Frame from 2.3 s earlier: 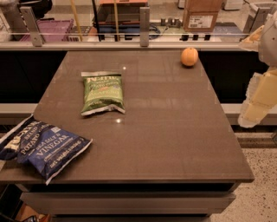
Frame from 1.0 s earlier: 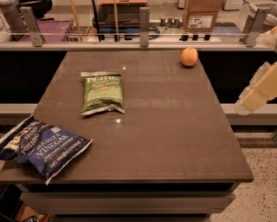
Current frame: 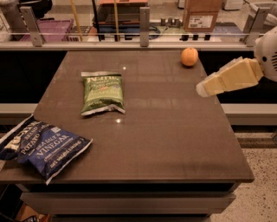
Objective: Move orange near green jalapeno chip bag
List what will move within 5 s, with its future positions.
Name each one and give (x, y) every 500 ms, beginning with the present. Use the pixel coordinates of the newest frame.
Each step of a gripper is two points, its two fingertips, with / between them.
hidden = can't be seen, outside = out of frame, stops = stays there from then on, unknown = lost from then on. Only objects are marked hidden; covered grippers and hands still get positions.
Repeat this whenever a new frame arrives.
robot gripper: (200, 91)/(257, 42) (205, 84)/(263, 53) (212, 78)/(268, 59) (214, 70)/(268, 55) (211, 64)/(261, 50) (205, 59)/(250, 46) (200, 54)/(240, 42) (194, 50)/(231, 40) (190, 47)/(224, 39) (187, 48)/(219, 41) (184, 50)/(214, 43)

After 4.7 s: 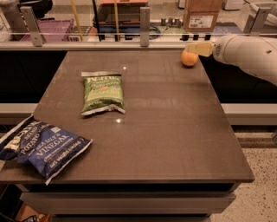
robot gripper: (187, 48)/(217, 42) (183, 51)/(213, 44) (182, 53)/(211, 46) (181, 54)/(210, 46) (181, 55)/(209, 47) (180, 57)/(206, 48) (179, 58)/(203, 49) (183, 57)/(193, 51) (183, 57)/(193, 51) (183, 57)/(193, 51) (184, 54)/(193, 48)

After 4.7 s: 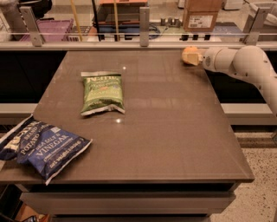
orange: (191, 55) (192, 52) (193, 48) (193, 45) (189, 47) (182, 51) (175, 58) (166, 65) (156, 72) (150, 75) (145, 80)
robot gripper: (183, 57)/(193, 51) (184, 53)/(193, 47) (185, 49)/(194, 43) (185, 47)/(194, 41) (181, 49)/(189, 42) (176, 54)/(183, 45) (170, 61)/(176, 51) (161, 68)/(167, 58) (151, 76)/(157, 65) (145, 80)/(150, 69) (140, 83)/(145, 72)

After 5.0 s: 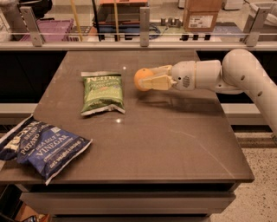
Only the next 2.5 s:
orange: (145, 80) (141, 85) (139, 87) (137, 85) (132, 79) (129, 75)
robot gripper: (140, 83)/(145, 72) (137, 88)/(142, 78) (135, 90)/(140, 80) (134, 92)/(140, 79) (135, 96)/(144, 77) (136, 99)/(146, 76)

